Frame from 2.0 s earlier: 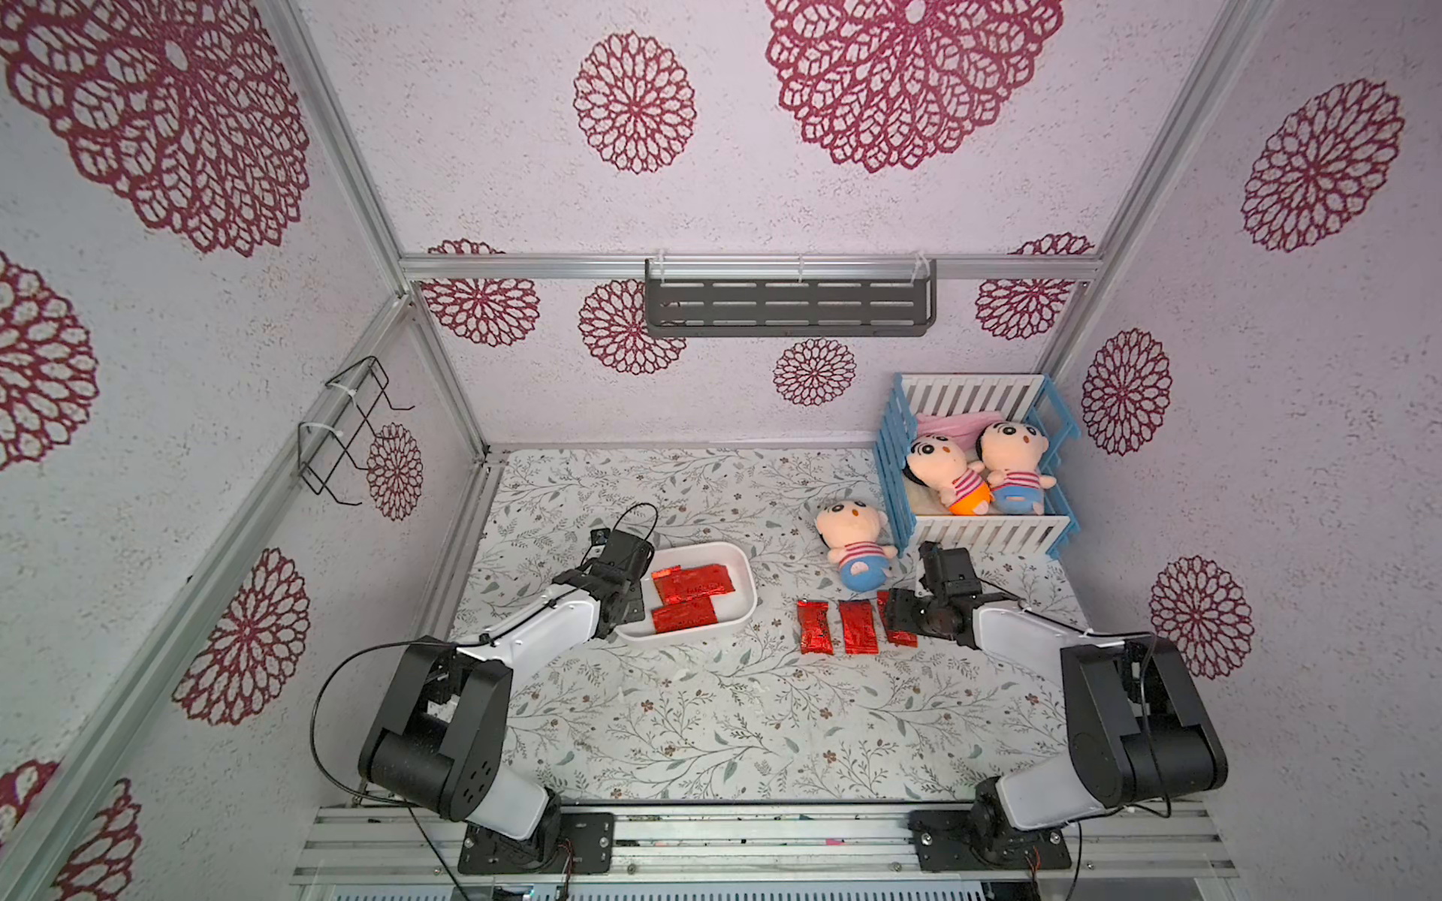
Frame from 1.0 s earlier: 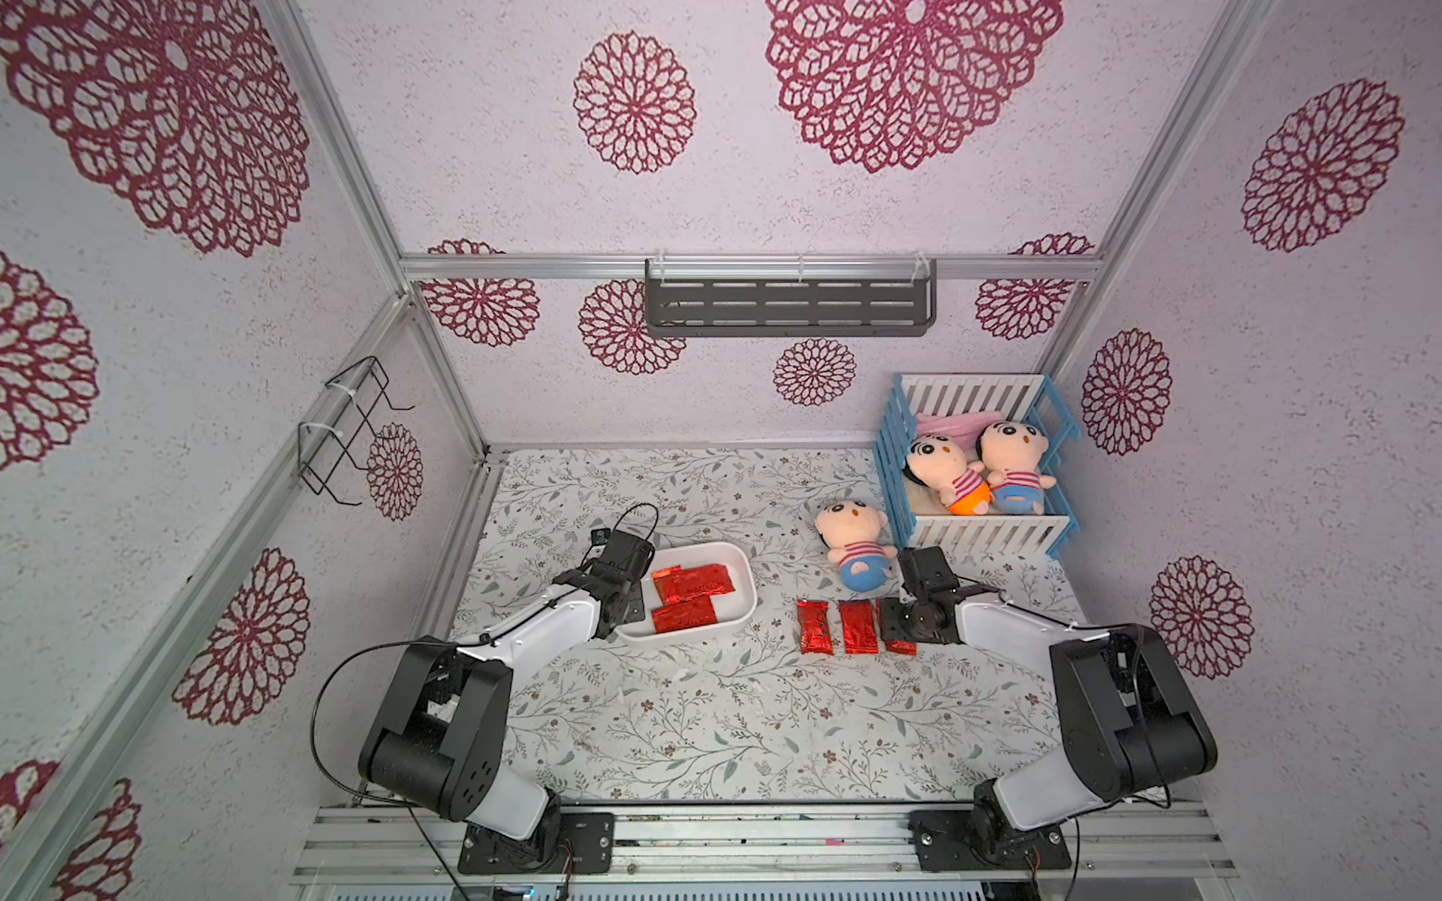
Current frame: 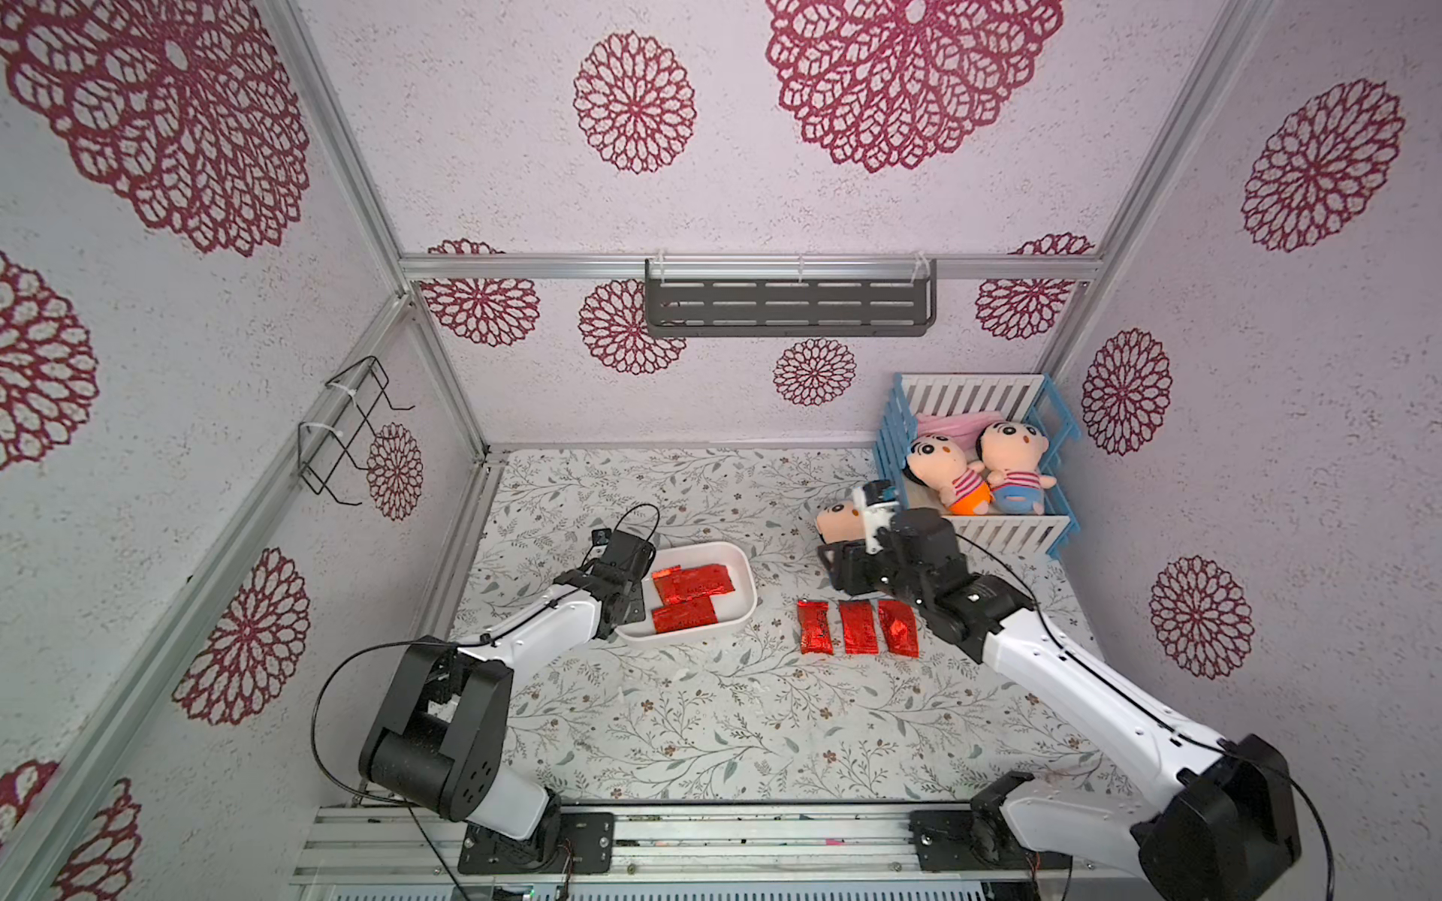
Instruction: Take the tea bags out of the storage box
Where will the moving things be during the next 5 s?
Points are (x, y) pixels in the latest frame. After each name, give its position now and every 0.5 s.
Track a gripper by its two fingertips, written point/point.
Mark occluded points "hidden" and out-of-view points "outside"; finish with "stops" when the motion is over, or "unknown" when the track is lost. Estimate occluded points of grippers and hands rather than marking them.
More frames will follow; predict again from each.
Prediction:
red tea bag: (701, 581) (701, 581) (701, 581) hidden hidden hidden hidden hidden hidden hidden (811, 701)
robot's right gripper: (819, 552)/(851, 547) (670, 567)/(697, 559) (665, 577)/(694, 568) (664, 582)/(691, 572) (677, 577)/(686, 573) (684, 566)/(688, 565) (715, 549)/(719, 547) (802, 664)/(805, 659) (790, 706)/(791, 702) (798, 738)/(801, 697) (784, 614)/(837, 598)

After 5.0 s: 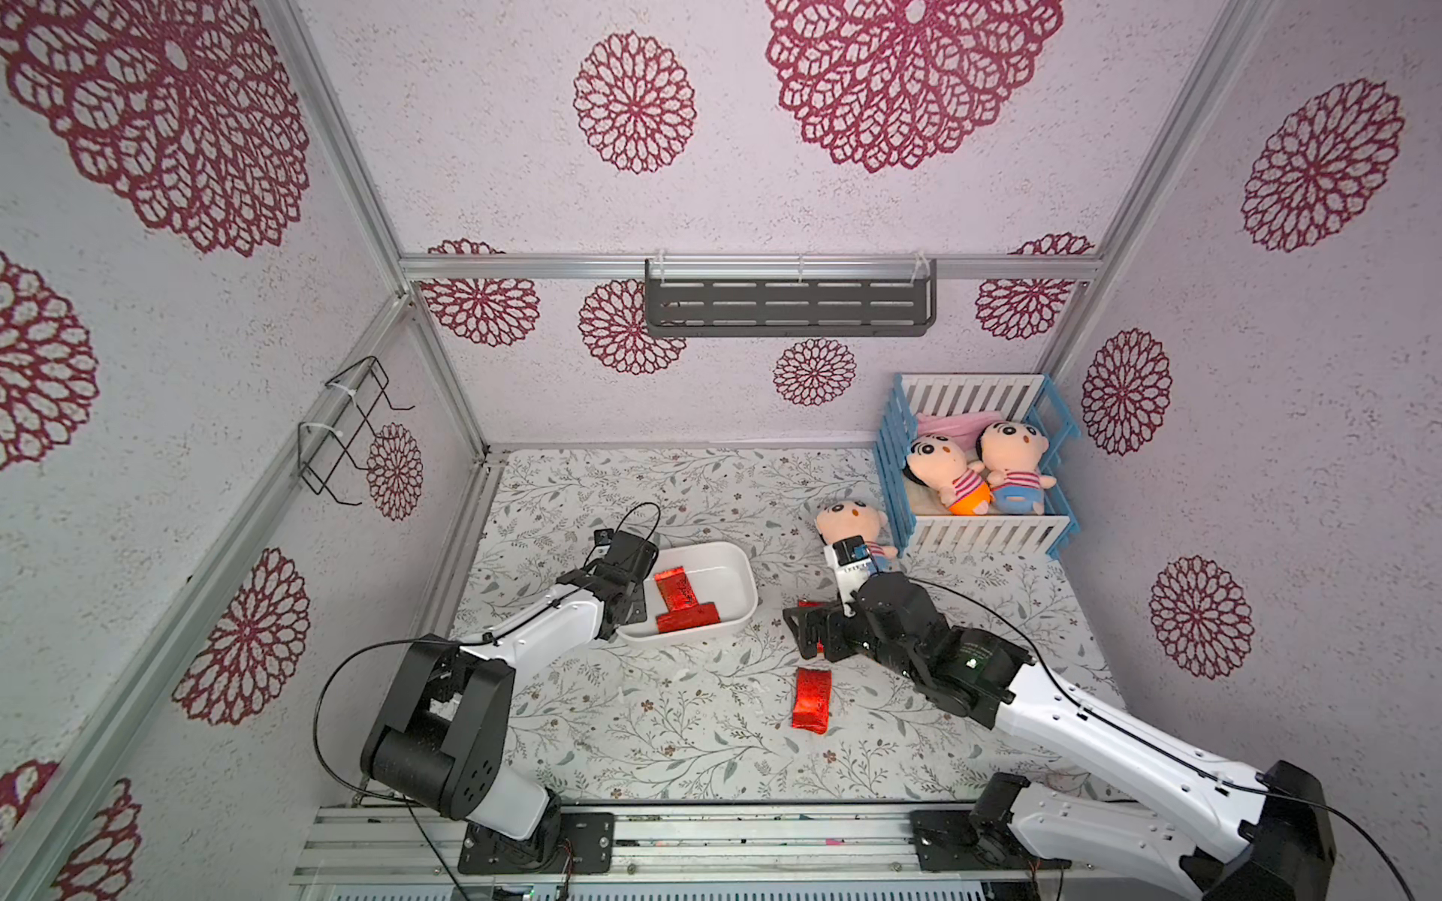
robot's right gripper: (784, 614)/(837, 598) (796, 684)/(849, 684) (785, 696)/(833, 696) (796, 695)/(833, 694) (810, 695)/(846, 694) (797, 694)/(843, 693) (767, 643)/(808, 640) (670, 591)/(708, 583) (658, 591)/(699, 579) stops

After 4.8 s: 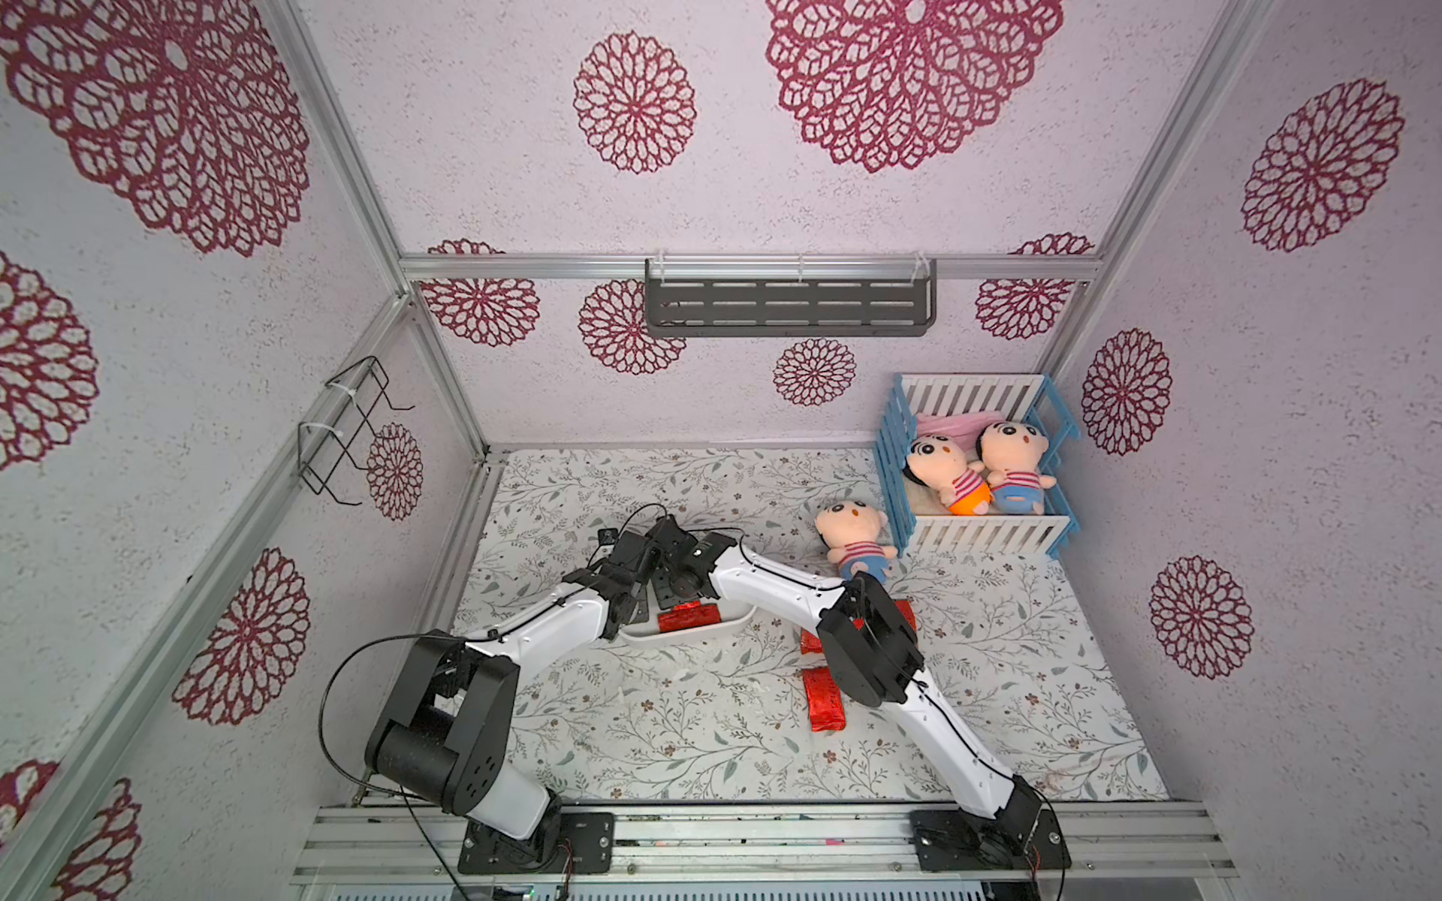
red tea bag: (678, 590) (694, 589) (763, 594) (845, 639) (860, 680) (863, 696) stops
robot's right gripper: (663, 590)/(692, 581) (665, 576)/(694, 568) (681, 551)/(711, 544) (828, 621)/(858, 620) (845, 681)/(876, 681) (844, 681)/(875, 681) (841, 687)/(875, 687) (844, 687)/(879, 687) (841, 683)/(885, 684) (767, 606)/(803, 600) (679, 592)/(702, 563)

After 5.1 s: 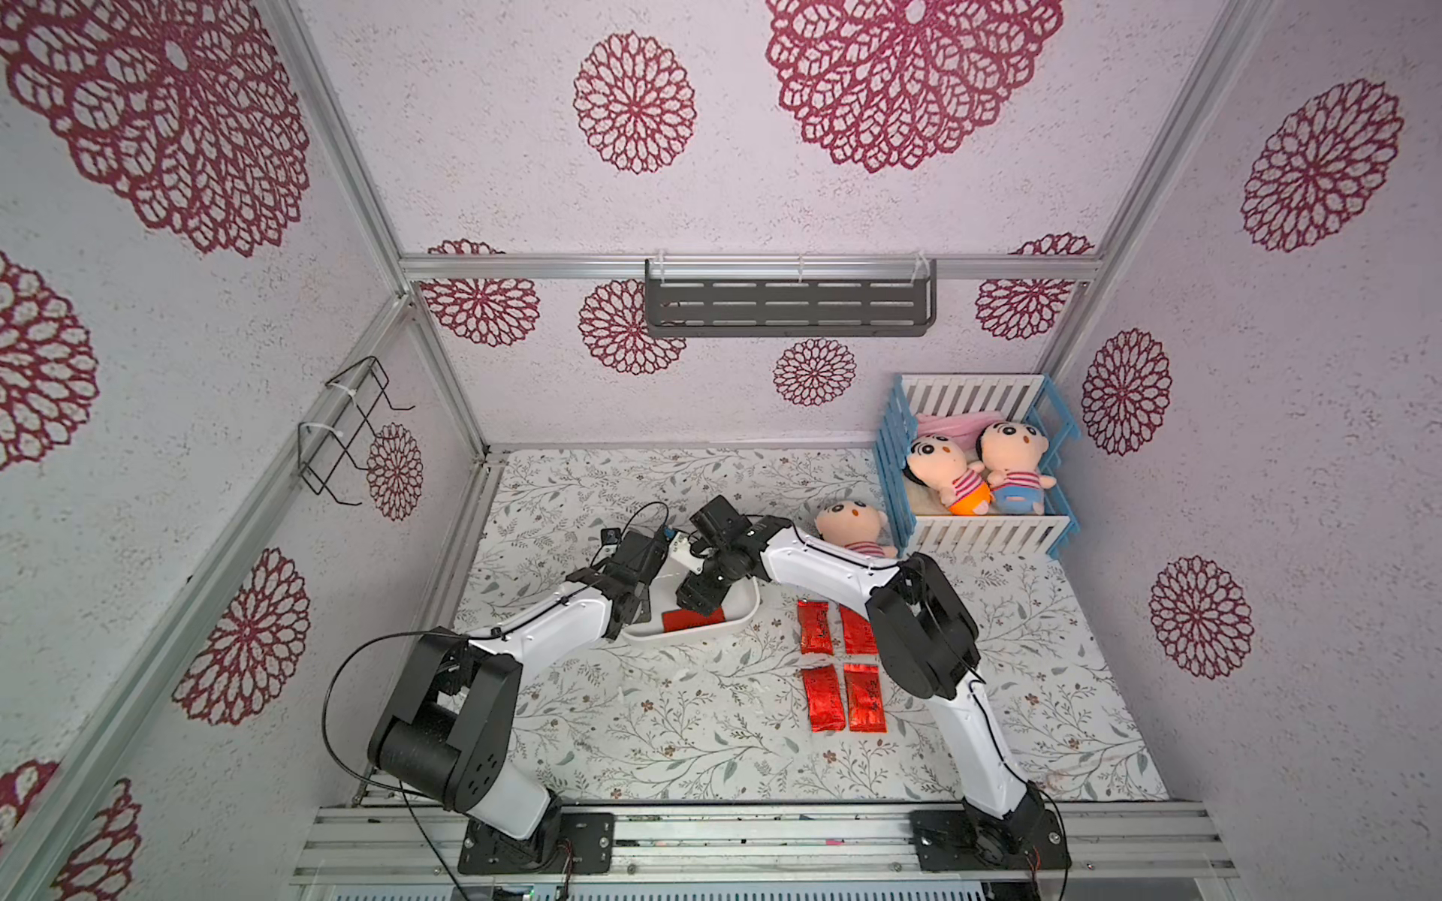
robot's right gripper: (681, 602)/(700, 572) (690, 604)/(702, 584) (692, 577)/(693, 576) (689, 553)/(700, 538) (696, 591)/(704, 573) (700, 613)/(709, 582) (695, 622)/(700, 601) (701, 616)/(701, 615) (707, 596)/(709, 586) (696, 631)/(701, 605) (694, 633)/(696, 622)

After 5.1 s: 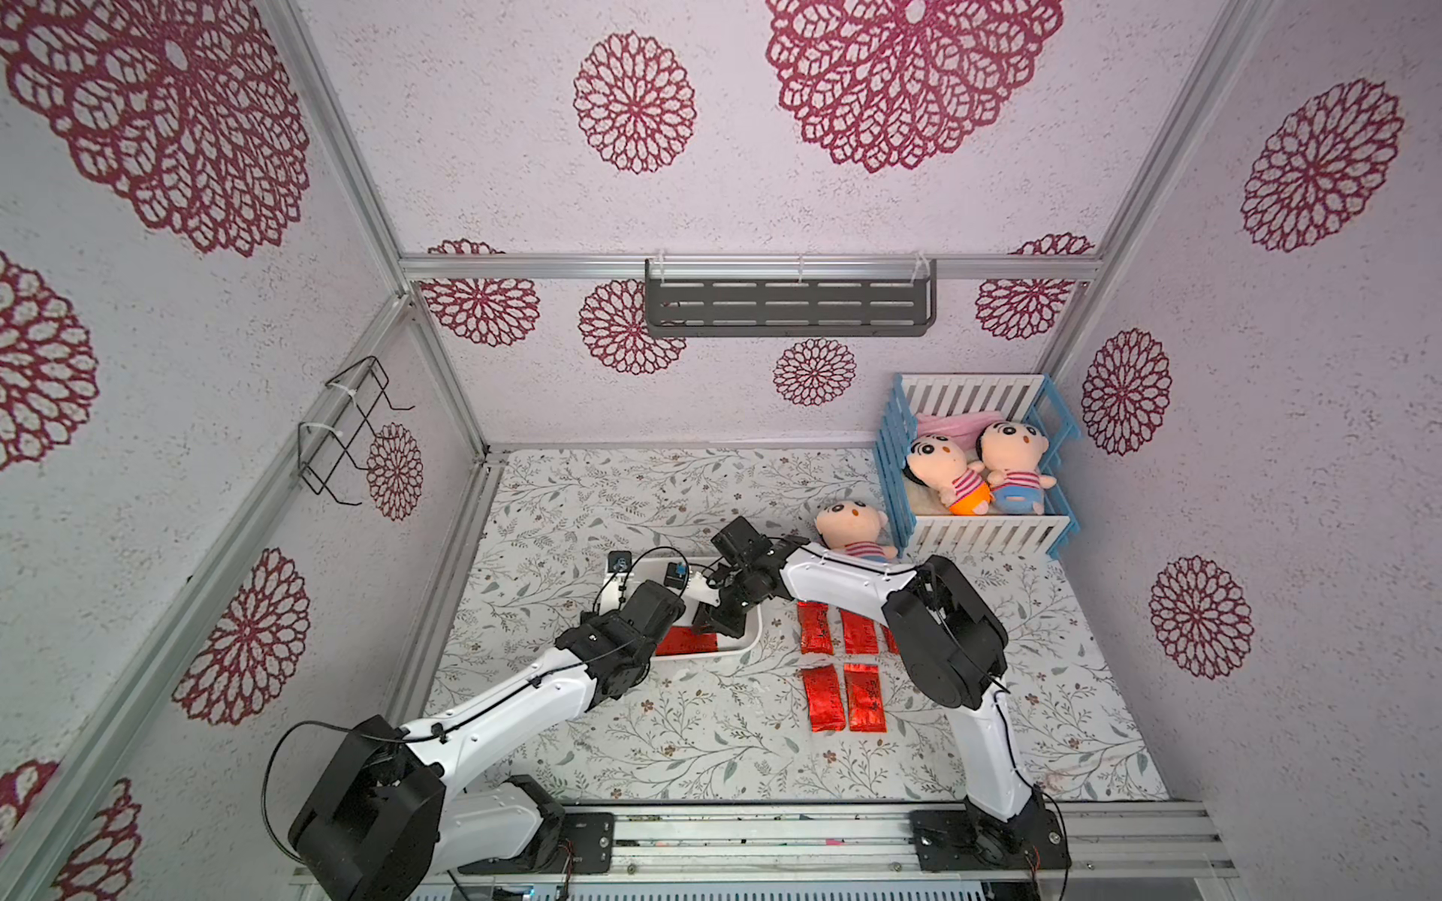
red tea bag: (685, 640) (688, 628) (699, 586) (795, 552) (879, 649) (899, 687) (904, 694) stops
robot's right gripper: (694, 632)/(695, 626) (700, 624)/(700, 623) (717, 583)/(717, 582) (811, 562)/(812, 561) (889, 656)/(890, 656) (912, 690)/(914, 690) (916, 696)/(918, 696) (921, 705)/(923, 705) (929, 702)/(931, 702) (929, 701)/(934, 701) (916, 694)/(943, 696)

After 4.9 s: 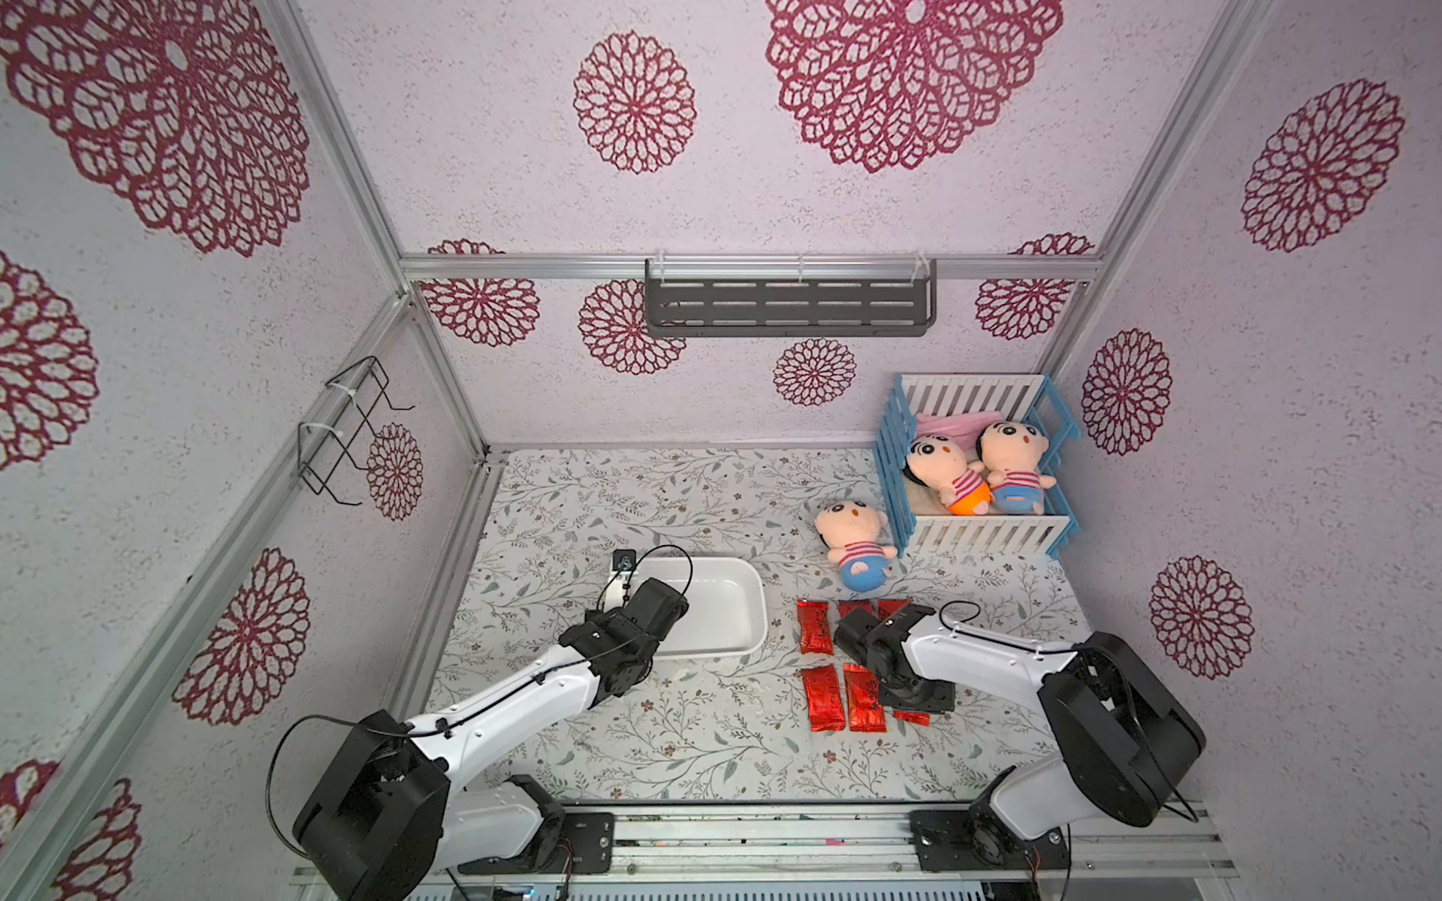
robot's left gripper: (615, 610)/(619, 610) (615, 610)/(619, 610) (615, 611)/(619, 611) (616, 611)/(620, 611) (616, 611)/(620, 611) (617, 611)/(621, 611) (617, 612)/(621, 612) (621, 610)/(625, 610) (618, 607)/(638, 608) (552, 591)/(613, 582) (482, 593)/(541, 572)
robot's right gripper: (923, 700)/(939, 701) (894, 667)/(930, 679) (888, 687)/(926, 699) (890, 705)/(929, 713) (891, 704)/(927, 710) (898, 702)/(934, 705) (891, 698)/(930, 702) (871, 588)/(930, 598) (882, 564)/(940, 572) (927, 568)/(987, 582) (941, 578)/(1003, 593)

